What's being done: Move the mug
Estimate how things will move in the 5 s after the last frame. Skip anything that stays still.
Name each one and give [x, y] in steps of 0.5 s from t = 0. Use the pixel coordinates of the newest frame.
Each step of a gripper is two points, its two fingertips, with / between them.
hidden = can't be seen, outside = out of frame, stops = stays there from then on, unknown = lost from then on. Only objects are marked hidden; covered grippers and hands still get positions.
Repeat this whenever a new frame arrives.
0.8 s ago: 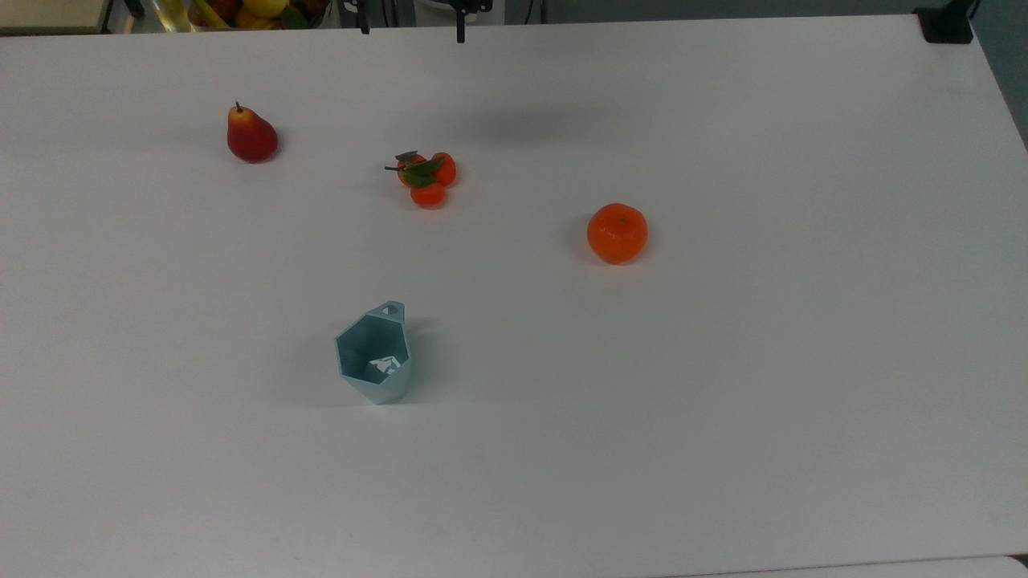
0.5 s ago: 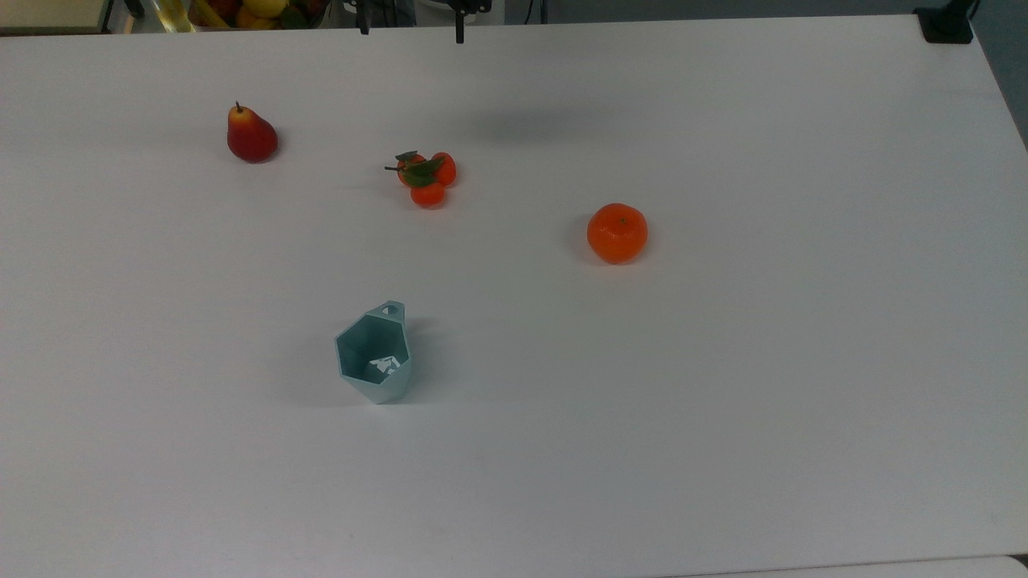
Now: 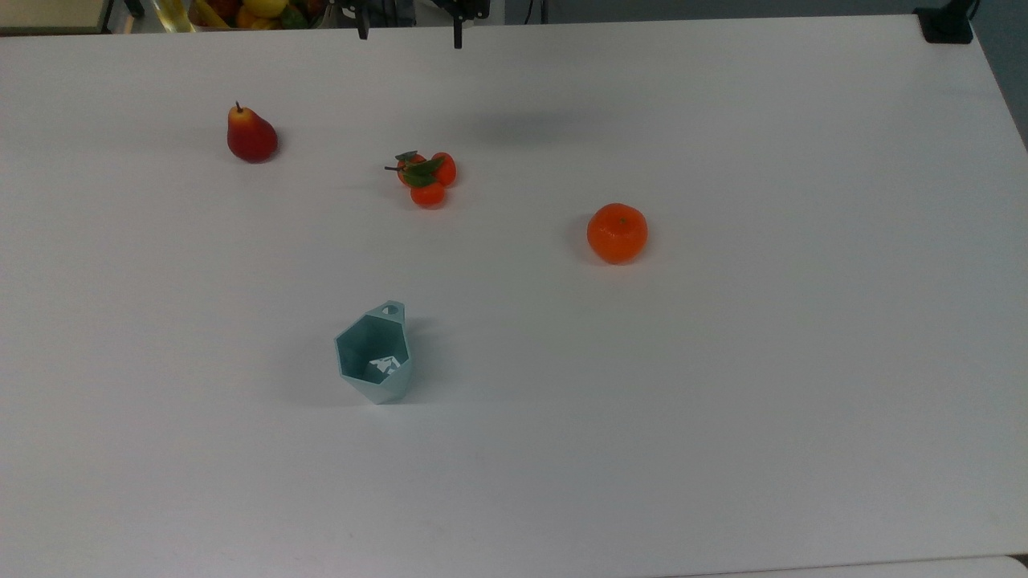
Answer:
teal hexagonal mug: [374, 353] [374, 353] [374, 353] [374, 353] [375, 353] [376, 352] [409, 320] [483, 256] [513, 237] stops
gripper: [368, 38]/[452, 46] [358, 104]/[442, 116] [373, 233]/[450, 247] [371, 293]/[439, 309] [370, 319]/[416, 331] [385, 328]/[403, 332] [397, 297]/[416, 301] [499, 216]/[517, 219] [505, 210]/[523, 213] [488, 197]/[526, 205] [482, 142]/[552, 155]

